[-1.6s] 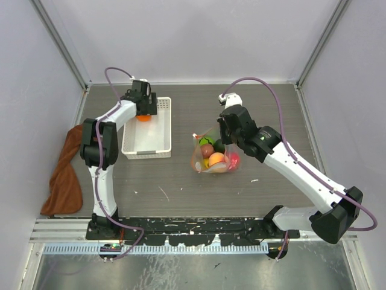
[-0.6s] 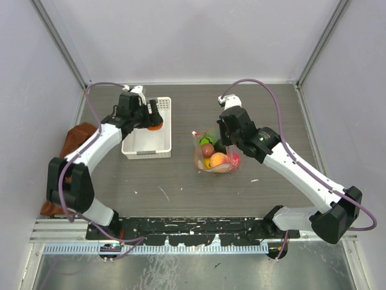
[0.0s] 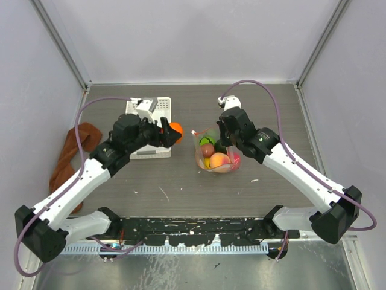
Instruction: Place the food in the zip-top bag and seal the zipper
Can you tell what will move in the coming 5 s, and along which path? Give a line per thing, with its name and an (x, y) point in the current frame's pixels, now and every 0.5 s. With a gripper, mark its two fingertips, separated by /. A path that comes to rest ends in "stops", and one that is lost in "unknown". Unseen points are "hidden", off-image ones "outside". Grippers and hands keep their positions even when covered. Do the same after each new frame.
orange: (174, 132) (191, 140) (208, 147) (210, 148) (210, 149) (209, 150) stops
clear zip-top bag of fruit: (217, 151) (217, 151) (217, 152) (215, 153) (213, 155) (211, 156) (209, 158) (207, 159) stops
robot's left gripper: (165, 130)/(179, 133) (191, 139)/(203, 150) (203, 142)/(215, 154) (207, 140)/(220, 151) (203, 138)/(219, 151) (193, 141)/(211, 152) (187, 153)/(202, 158) (195, 161)/(196, 161) (195, 156)/(195, 156) stops
robot's right gripper: (223, 135)/(224, 135) (222, 136)/(223, 135) (222, 136)/(223, 136) (222, 136)/(223, 136) (222, 137)/(223, 137) (222, 137)/(222, 137) (222, 137)/(222, 137) (221, 138)/(222, 137) (220, 139)/(221, 138) (215, 146)/(223, 143) (223, 153)/(224, 153)

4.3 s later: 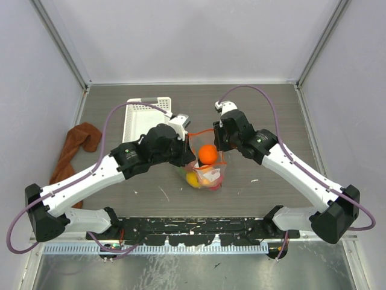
robot's left gripper: (194, 157)/(195, 157) (194, 157)/(195, 157) (180, 149)/(191, 152) (162, 144)/(176, 149) (173, 136)/(183, 143) (183, 135)/(189, 146) (189, 141)/(189, 142) (188, 144)/(188, 144) stops
robot's right gripper: (216, 143)/(221, 141) (218, 152)/(226, 150) (223, 148)/(224, 148) (226, 143)/(226, 143) (227, 141)/(227, 141) (225, 140)/(225, 140) (223, 141)/(225, 139) (210, 133)/(217, 125) (185, 138)/(188, 128) (178, 143)/(179, 136) (181, 139)/(182, 137)

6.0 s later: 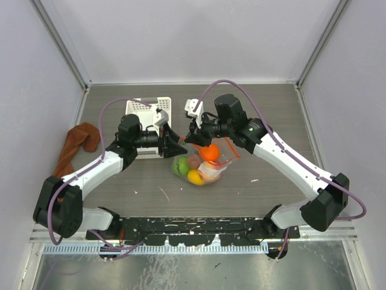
orange: (210, 153) (209, 153) (210, 151) (213, 149) (218, 153) (223, 156) (223, 156) (221, 154) (215, 144) (212, 137) (215, 116)
clear zip-top bag of fruit: (203, 161) (202, 162) (204, 159) (209, 157) (213, 158) (216, 160) (216, 161) (214, 161) (206, 153) (203, 147) (207, 126)
robot's left gripper: (186, 143)/(187, 150) (188, 145)/(188, 146) (188, 142)/(188, 143) (184, 136)/(184, 137) (179, 133)/(180, 135) (192, 126)/(196, 137) (205, 131)/(206, 142) (204, 140)/(204, 140) (190, 131)/(190, 131) (183, 126)/(183, 126) (187, 107)/(187, 107)
robot's right gripper: (185, 140)/(186, 138) (185, 142)/(185, 139) (198, 141)/(199, 138) (213, 142)/(214, 140) (227, 149)/(229, 147) (224, 150)/(225, 148) (221, 150)/(223, 148) (221, 149)/(223, 147) (226, 146)/(228, 144) (235, 141)/(237, 140) (239, 119)/(241, 118)

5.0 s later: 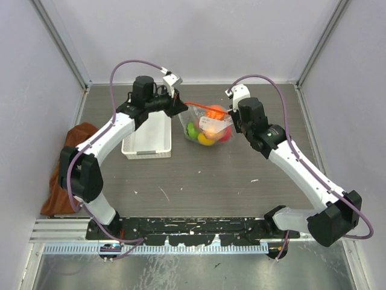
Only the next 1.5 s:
orange: (215, 114) (209, 136) (206, 147) (204, 151)
clear zip-top bag of fruit: (207, 124) (204, 145) (201, 155) (198, 158)
robot's left gripper: (187, 107)/(187, 107) (186, 142)/(186, 142) (174, 162)/(179, 165) (135, 144)/(156, 150)
robot's right gripper: (239, 118)/(241, 117) (229, 152)/(231, 152) (226, 164)/(230, 163) (244, 143)/(267, 141)

